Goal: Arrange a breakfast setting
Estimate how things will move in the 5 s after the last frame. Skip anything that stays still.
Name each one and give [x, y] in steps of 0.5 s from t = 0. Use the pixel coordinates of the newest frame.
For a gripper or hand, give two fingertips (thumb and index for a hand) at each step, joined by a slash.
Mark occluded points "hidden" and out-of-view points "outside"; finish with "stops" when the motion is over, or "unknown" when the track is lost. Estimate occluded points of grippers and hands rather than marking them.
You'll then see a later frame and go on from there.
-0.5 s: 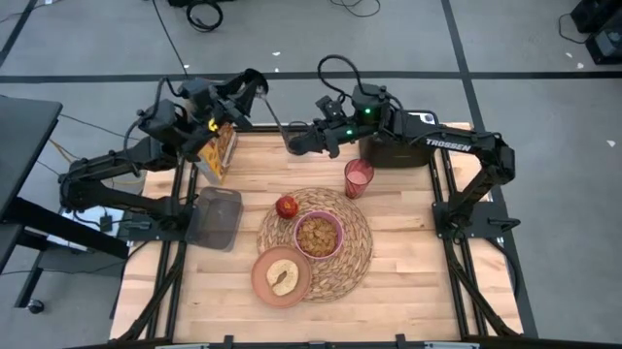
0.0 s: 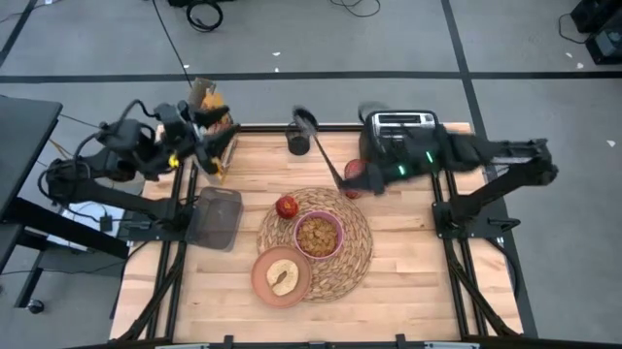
metal spoon: [320, 147] [337, 183] [354, 219] [357, 232] [355, 239] stops
human hand: outside outside outside outside outside outside outside outside [38, 12]/[34, 18] [49, 12]/[46, 19] [68, 2]/[64, 8]
robot's left gripper: [231, 106]/[240, 123] [247, 152]/[251, 172] [248, 161]/[249, 181] [245, 153]/[249, 171] [245, 154]/[249, 172] [245, 154]/[249, 173] [245, 154]/[249, 173] [245, 155]/[248, 175] [245, 153]/[247, 173] [244, 152]/[247, 172] [249, 167]/[251, 187]
robot's right gripper: [336, 183]/[336, 183] [353, 258]/[353, 258] [358, 253]/[358, 253] [361, 259]/[361, 259] [357, 263]/[357, 263] [358, 274]/[363, 274] [375, 233]/[380, 230] [367, 225]/[370, 219] [366, 220]/[368, 214] [363, 220]/[364, 214] [363, 237]/[364, 231]

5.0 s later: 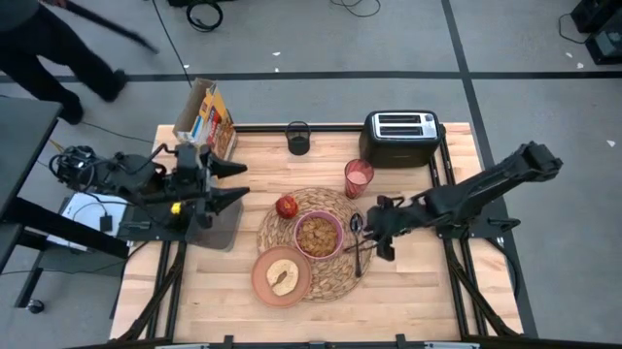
human hand: [68, 2]/[64, 8] [88, 6]/[83, 12] [108, 10]/[101, 16] [100, 26]/[94, 31] [93, 42]/[87, 46] [114, 48]/[108, 52] [146, 46]/[140, 51] [177, 22]/[171, 28] [220, 11]/[215, 17] [261, 21]/[255, 26] [240, 16]/[235, 20]
robot's left gripper: [249, 167]/[251, 187] [271, 179]/[271, 180] [271, 178]/[271, 182] [259, 190]/[259, 193] [255, 200]/[255, 204] [247, 206]/[247, 209] stops
robot's right gripper: [363, 237]/[364, 231] [362, 201]/[361, 201] [380, 160]/[380, 159] [396, 170]/[396, 169] [396, 175]/[396, 174] [389, 187]/[389, 186] stops

